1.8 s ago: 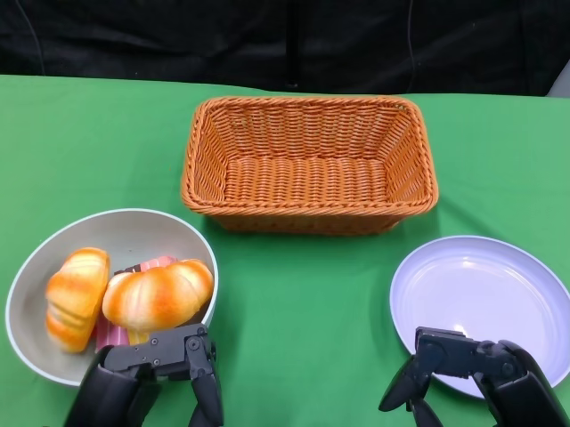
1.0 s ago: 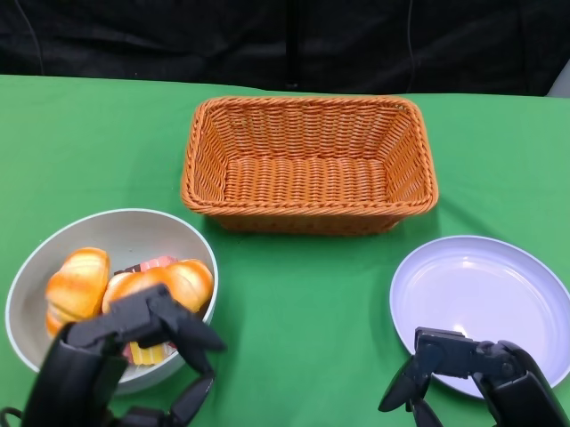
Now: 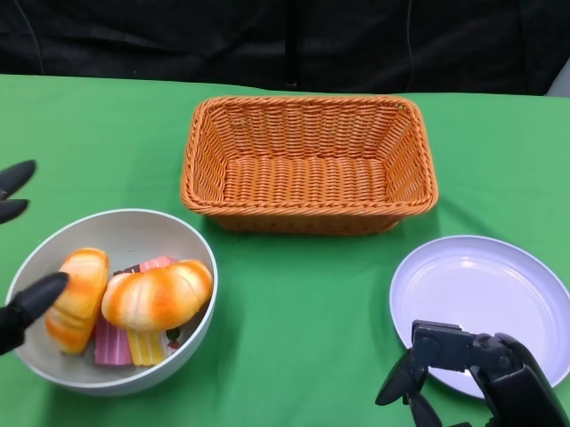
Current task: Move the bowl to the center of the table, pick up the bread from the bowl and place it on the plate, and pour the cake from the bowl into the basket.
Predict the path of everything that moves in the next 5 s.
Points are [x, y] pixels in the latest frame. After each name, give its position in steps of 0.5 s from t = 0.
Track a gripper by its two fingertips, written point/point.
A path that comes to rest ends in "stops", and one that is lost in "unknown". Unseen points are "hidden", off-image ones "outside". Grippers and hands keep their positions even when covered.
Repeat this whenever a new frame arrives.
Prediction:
gray bowl: [111, 301] [113, 301] [114, 301] [124, 303] [163, 308] [202, 314] [246, 323] [276, 326] [284, 318] [291, 312] [290, 312]
ring-shaped bread: [158, 296] [159, 296] [160, 296] [169, 298] [209, 305] [248, 312] [290, 326] [319, 325] [326, 305] [335, 285] [371, 273]
ring-shaped bread: [77, 299] [78, 299] [79, 300] [87, 301] [126, 305] [165, 310] [207, 316] [237, 317] [244, 308] [254, 303] [254, 303]
yellow cake slice: [150, 334] [151, 334] [152, 334] [161, 336] [198, 341] [234, 348] [273, 358] [304, 358] [307, 352] [310, 347] [310, 347]
magenta cake slice: [112, 334] [113, 334] [115, 334] [123, 335] [160, 340] [197, 346] [235, 355] [265, 355] [269, 348] [273, 342] [273, 342]
salmon pink cake slice: [163, 286] [164, 286] [165, 286] [173, 287] [209, 293] [244, 298] [283, 310] hidden hidden hidden hidden
chocolate cake slice: [134, 292] [135, 292] [136, 292] [143, 293] [178, 297] [213, 302] [252, 310] hidden hidden hidden hidden
left gripper: [66, 277]/[35, 164] [57, 269]/[35, 190] [49, 261]/[36, 216] [49, 256]/[45, 239] [86, 259]/[87, 244] [123, 262]/[127, 249] [167, 265]/[171, 254] [193, 270]/[196, 262] [199, 276]/[198, 262] [204, 280]/[199, 262] [195, 279]/[190, 249]
right gripper: [412, 395]/[377, 403] [414, 396]/[378, 404] [415, 397]/[379, 406] [411, 394]/[376, 397] [386, 376]/[356, 348] [359, 359]/[334, 299] [305, 366]/[273, 286] [305, 366]/[271, 294] [307, 350]/[286, 305] [311, 328]/[305, 318] [357, 316]/[350, 305]

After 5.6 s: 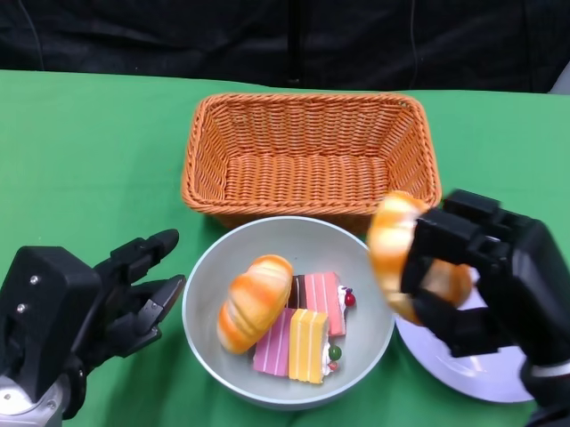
ring-shaped bread: [417, 259] [487, 285] [481, 263] [462, 306] [467, 317] stops
left gripper: [183, 277]/[177, 233] [177, 275]/[171, 230] [176, 276]/[171, 231] [175, 279]/[169, 235] [175, 276]/[170, 232] [175, 273]/[170, 229] [176, 271]/[171, 225] [178, 270]/[173, 223] [180, 269]/[175, 221] [185, 270]/[180, 222] [188, 270]/[183, 222]
right gripper: [415, 300]/[406, 290] [472, 308]/[464, 300] [464, 333]/[448, 249] [457, 337]/[441, 230] [451, 336]/[435, 228] [431, 325]/[417, 216] [412, 322]/[396, 208] [384, 324]/[364, 210] [355, 327]/[330, 212] [323, 334]/[292, 223] [310, 339]/[274, 233]

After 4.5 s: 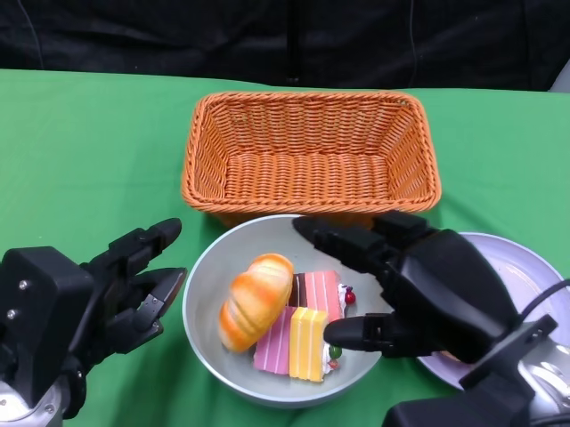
ring-shaped bread: [255, 302] [255, 302] [255, 302] [255, 302] [255, 302] [252, 301] [253, 305] [252, 290] [260, 274] [317, 271] [413, 247]
left gripper: [185, 270]/[180, 222] [187, 270]/[183, 222] [189, 272]/[185, 224] [190, 276]/[185, 228] [194, 279]/[190, 231] [196, 282]/[192, 235] [195, 281]/[189, 234] [193, 281]/[187, 234] [191, 282]/[185, 236] [187, 282]/[182, 237] [185, 281]/[180, 236]
right gripper: [324, 334]/[293, 222] [311, 339]/[275, 232] [299, 338]/[261, 236] [290, 331]/[253, 232] [279, 333]/[241, 237] [263, 333]/[229, 246] [260, 328]/[237, 268] [263, 320]/[246, 273] [279, 311]/[259, 261] [341, 303]/[314, 251] [438, 285]/[409, 230]

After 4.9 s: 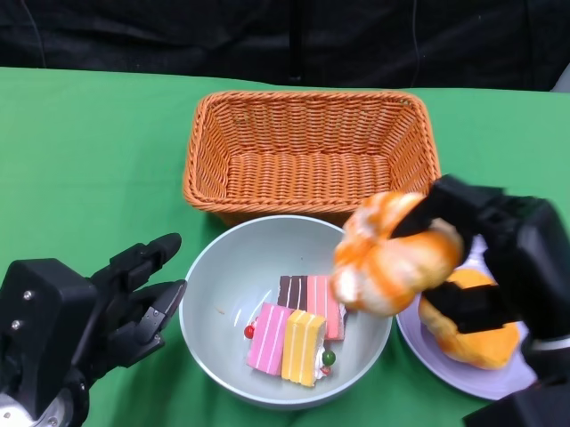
ring-shaped bread: [468, 318] [468, 318] [455, 307] [454, 304] [465, 309] stops
ring-shaped bread: [395, 254] [484, 222] [480, 257] [498, 287] [517, 301] [504, 303] stops
left gripper: [185, 281]/[180, 237] [183, 279]/[178, 235] [181, 279]/[176, 234] [180, 279]/[175, 234] [179, 279]/[175, 233] [180, 281]/[175, 226] [188, 290]/[183, 216] [184, 334]/[204, 233] [167, 403]/[232, 294] [189, 390]/[258, 329] [203, 381]/[247, 359]
right gripper: [421, 290]/[392, 235] [504, 262]/[479, 212] [505, 304]/[482, 236] [500, 343]/[478, 251] [488, 359]/[469, 244] [478, 353]/[467, 231] [465, 352]/[460, 230] [461, 356]/[460, 231] [458, 358]/[456, 232] [456, 359]/[455, 234] [451, 358]/[452, 233]

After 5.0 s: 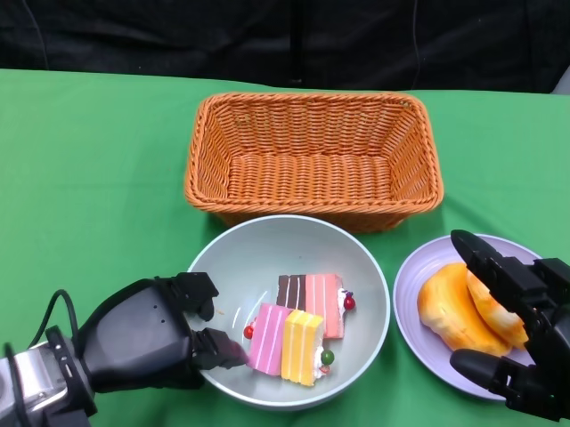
gray bowl: [285, 311] [287, 279] [273, 270] [303, 226] [319, 189] [316, 160] [312, 131] [311, 112] [315, 106] [330, 107] [326, 139]
yellow cake slice: [304, 348] [310, 314] [308, 300] [332, 233] [330, 190] [291, 184] [252, 177] [229, 173] hidden hidden [227, 180]
magenta cake slice: [269, 339] [272, 310] [266, 307] [295, 250] [301, 207] [275, 188] [249, 168] [233, 157] [233, 157] [233, 157] hidden
salmon pink cake slice: [325, 308] [323, 270] [320, 256] [335, 212] [344, 186] hidden hidden hidden hidden hidden hidden
chocolate cake slice: [293, 302] [289, 269] [282, 263] hidden hidden hidden hidden hidden hidden hidden hidden
left gripper: [203, 381]/[247, 359] [214, 358]/[233, 352] [207, 368]/[224, 343] [251, 317]/[260, 268] [275, 264]/[277, 208] [271, 208]/[264, 170] [267, 152]/[252, 133] [265, 117]/[245, 110] [265, 112]/[245, 106] [278, 133]/[257, 107] [279, 193]/[262, 136]
right gripper: [451, 358]/[452, 233] [452, 343]/[451, 235] [453, 338]/[452, 233] [451, 347]/[449, 245] [448, 354]/[446, 254] [446, 358]/[443, 259] [445, 362]/[440, 263] [443, 364]/[437, 266] [441, 365]/[435, 267] [443, 363]/[438, 265] [445, 361]/[440, 263]

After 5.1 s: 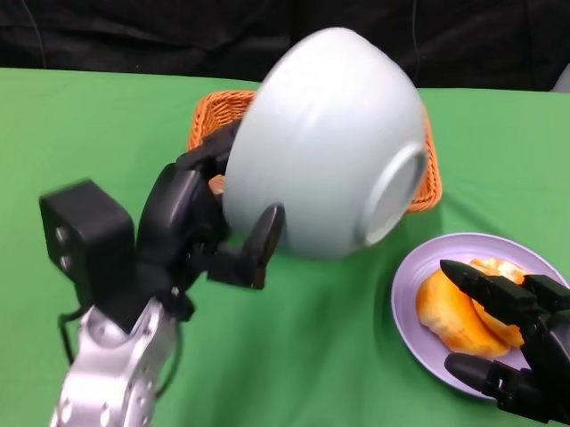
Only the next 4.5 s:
gray bowl: [324, 147] [305, 247] [296, 246] [287, 245] [277, 252] [265, 288] [259, 309] [257, 306] stops
left gripper: [279, 206]/[263, 142] [260, 319]/[265, 254] [248, 326]/[263, 281] [236, 333]/[262, 309] [224, 345]/[256, 338] [209, 378]/[238, 374] [199, 408]/[246, 395] [214, 425]/[283, 356] [255, 371]/[288, 304] [231, 336]/[264, 321]
right gripper: [445, 360]/[441, 262] [445, 361]/[441, 262] [445, 361]/[440, 262] [445, 362]/[440, 262] [444, 362]/[439, 262] [441, 361]/[437, 260] [436, 364]/[431, 260] [419, 375]/[408, 264] [392, 364]/[371, 268] [381, 337]/[352, 308]

